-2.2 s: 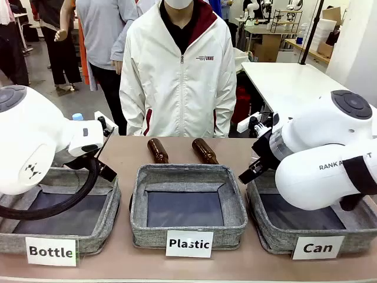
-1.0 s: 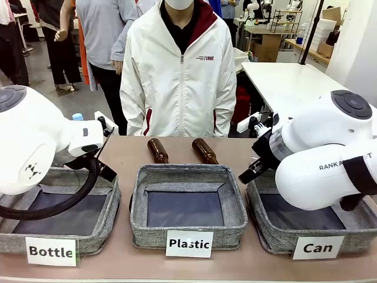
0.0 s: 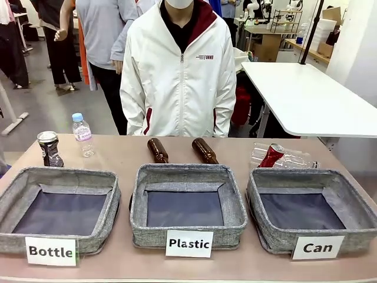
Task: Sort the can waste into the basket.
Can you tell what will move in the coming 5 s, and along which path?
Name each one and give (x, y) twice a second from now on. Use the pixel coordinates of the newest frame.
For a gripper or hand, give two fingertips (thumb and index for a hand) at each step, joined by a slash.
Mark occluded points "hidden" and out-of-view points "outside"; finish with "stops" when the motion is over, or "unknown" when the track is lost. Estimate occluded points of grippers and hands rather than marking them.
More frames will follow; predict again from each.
large clear plastic bottle: (283, 159) (283, 159) (283, 159) (283, 159) (283, 159) (283, 159) (289, 149) (283, 109) (243, 143) (196, 196) (187, 205)
hand on the right: outside outside outside (213, 125)/(216, 129) (250, 136)/(260, 140) (269, 147)/(283, 150) (271, 142)/(286, 145) (265, 112)/(295, 104) (234, 137)/(257, 137) (197, 177)/(208, 191) (195, 164)/(203, 174)
robot's right gripper: outside outside outside outside outside (357, 161)/(345, 151) outside outside outside (318, 144)/(314, 149) (320, 144)/(317, 150)

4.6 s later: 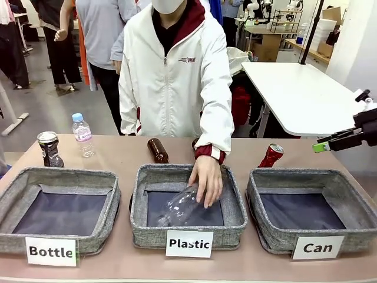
crushed red can: (270, 159) (270, 159) (270, 159) (270, 159) (270, 159) (270, 159) (270, 159) (269, 158) (271, 153) (285, 151) (305, 162)
brown glass bottle: (158, 152) (158, 152) (158, 152) (158, 152) (158, 152) (158, 152) (158, 152) (158, 152) (158, 151) (134, 150) (93, 157)
hand on the left: outside outside outside outside outside outside (156, 123)/(152, 130) (164, 143)/(161, 149) (165, 146)/(158, 153) (142, 147)/(128, 154) (105, 156)/(82, 160)
hand on the right: (189, 185)/(198, 202) (197, 159)/(204, 167) (203, 137)/(209, 140) outside outside outside outside outside outside outside outside
robot's right gripper: (318, 145)/(314, 149) (315, 144)/(314, 153) (297, 144)/(302, 158) (283, 145)/(289, 159) (269, 151)/(279, 165) (262, 155)/(275, 168) (260, 158)/(270, 166) (263, 160)/(268, 164) (263, 157)/(269, 163) (277, 127)/(284, 132) (298, 161)/(303, 170)

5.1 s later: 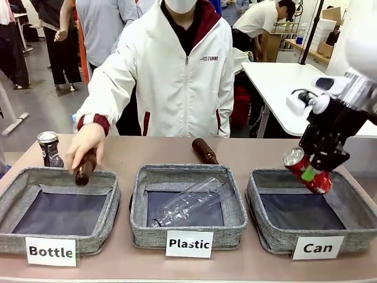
crushed red can: (307, 171) (310, 174) (297, 194) (319, 213) (310, 205) stops
brown glass bottle: (86, 165) (89, 201) (91, 206) stops
brown glass bottle: (206, 152) (206, 152) (206, 152) (206, 152) (206, 152) (206, 152) (206, 152) (205, 150) (200, 143) (127, 145) (70, 170)
hand on the left: (99, 163)/(74, 168) (100, 199)/(75, 212) (104, 175)/(84, 187) (144, 111)/(138, 117) (163, 105)/(161, 108) (161, 106)/(160, 111) (195, 121)/(194, 127) (202, 133)/(201, 141) (204, 137)/(204, 147) (137, 144)/(121, 148) (85, 170)/(55, 174)
robot's left gripper: outside outside outside outside outside outside (4, 115)/(25, 139) outside/(24, 134) (5, 112)/(23, 137) (20, 107)/(14, 128) outside
robot's right gripper: (299, 169)/(305, 178) (302, 173)/(308, 182) (304, 173)/(312, 185) (304, 168)/(317, 186) (295, 144)/(305, 152) (299, 125)/(308, 114) (300, 128)/(310, 115) stops

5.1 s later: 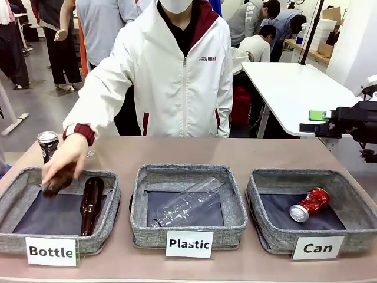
brown glass bottle: (61, 178) (67, 207) (63, 204) stops
small water bottle with blue cap: (83, 136) (83, 136) (83, 136) (83, 136) (83, 136) (83, 136) (83, 136) (83, 136) (90, 133) (131, 131) (170, 168)
hand on the left: (77, 177)/(44, 183) (79, 200)/(53, 218) (99, 144)/(87, 147) outside outside outside (119, 122)/(115, 126) (95, 126)/(82, 113) (98, 135)/(82, 129) (142, 129)/(122, 129) (174, 155)/(170, 168)
robot's left gripper: outside outside outside outside outside outside (7, 126)/outside (7, 144)/(13, 132) (26, 140)/(29, 126) outside/(5, 127) outside

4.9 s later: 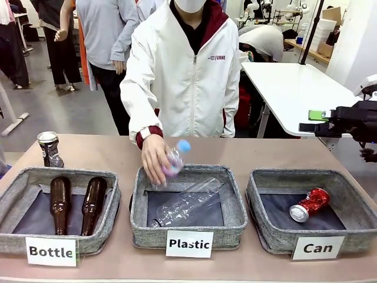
small water bottle with blue cap: (169, 165) (173, 180) (172, 195) stops
crushed black can: (51, 151) (51, 151) (51, 151) (51, 151) (51, 151) (48, 150) (45, 149) (27, 130) (7, 131) (0, 131) (19, 122)
hand on the left: (173, 155)/(169, 169) (177, 155)/(172, 168) (170, 106)/(167, 111) outside outside outside outside outside outside outside outside
robot's left gripper: outside (10, 147)/(19, 132) (21, 152)/(31, 138) (39, 152)/(48, 139) (44, 157)/(54, 145) (55, 159)/(63, 151) (59, 157)/(63, 153) (49, 138)/(50, 137) (3, 130)/(3, 130) (6, 141)/(6, 141) (48, 128)/(48, 128)
robot's right gripper: (299, 128)/(309, 115) (299, 128)/(309, 115) (299, 128)/(309, 115) (299, 128)/(309, 115) (299, 128)/(309, 115) (299, 128)/(309, 115) (299, 128)/(309, 115) (299, 128)/(309, 115) (299, 127)/(309, 115) (299, 127)/(309, 115) (307, 124)/(315, 111)

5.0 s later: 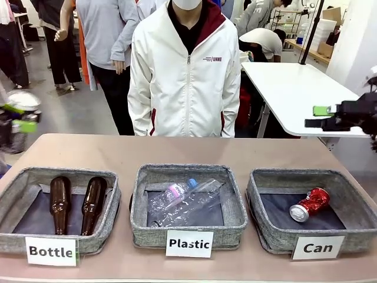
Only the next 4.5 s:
crushed red can: (310, 205) (310, 205) (310, 205) (310, 205) (310, 205) (311, 205) (315, 207) (319, 208) stops
crushed black can: (19, 122) (191, 80) (274, 116) (288, 133) (301, 150) (306, 166) (299, 182) (292, 197) (287, 206) (286, 205)
robot's left gripper: (48, 128)/(48, 128) (216, 90)/(216, 90) (298, 126)/(298, 126) (332, 175)/(332, 175) (323, 179)/(322, 172) (327, 178)/(324, 168) (324, 175)/(319, 161) (311, 150)/(306, 138) (231, 120)/(228, 124) (122, 97)/(130, 112)
robot's right gripper: (307, 124)/(315, 111) outside outside outside outside outside outside outside outside (305, 143)/(310, 121)

